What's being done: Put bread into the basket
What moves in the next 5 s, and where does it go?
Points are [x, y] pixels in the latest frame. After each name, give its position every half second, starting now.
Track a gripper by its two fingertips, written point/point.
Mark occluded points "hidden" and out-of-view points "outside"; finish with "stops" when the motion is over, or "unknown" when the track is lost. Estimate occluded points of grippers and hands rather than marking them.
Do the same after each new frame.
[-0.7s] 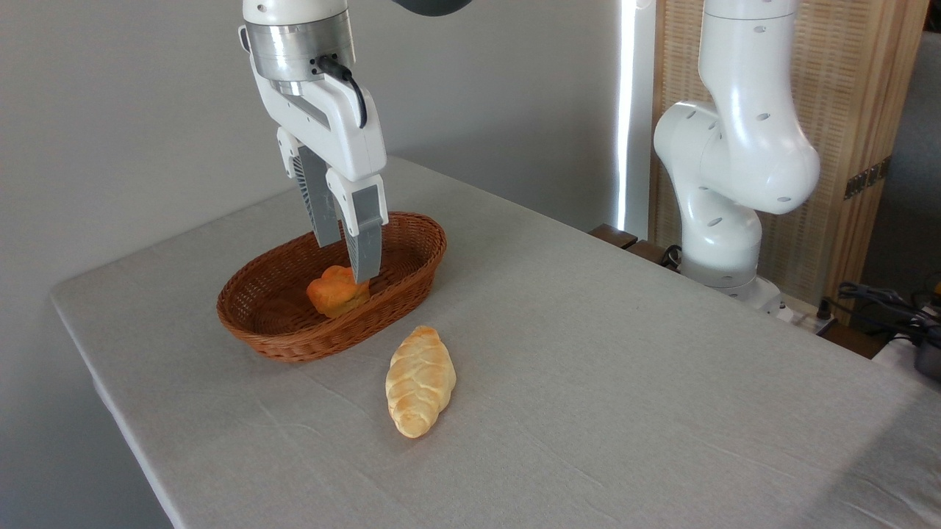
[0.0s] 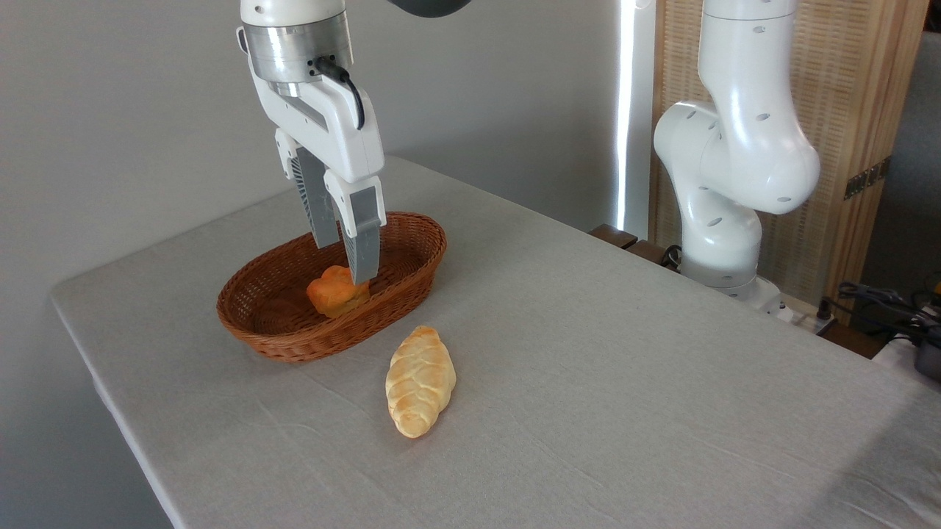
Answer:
white robot gripper with gray fingers: [365, 281]/[328, 245] [363, 280]/[327, 244] [362, 280]/[326, 243] [360, 279]/[325, 242] [362, 280]/[326, 244] [364, 281]/[328, 245] [406, 328]/[365, 292] [436, 385]/[393, 349] [432, 406]/[394, 372] [429, 406]/[397, 375] [419, 395]/[401, 381]

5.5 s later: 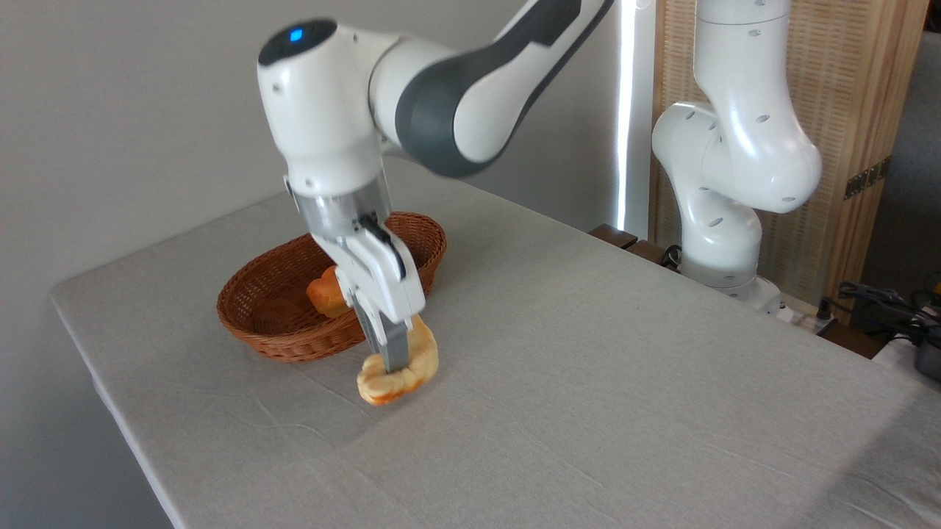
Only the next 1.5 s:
pale oblong bread roll: [398, 361] [326, 259] [325, 256] [300, 269]
white robot gripper with gray fingers: [397, 369]/[382, 356] [324, 266]/[316, 253] [322, 264]/[315, 251] [309, 264]/[290, 228]

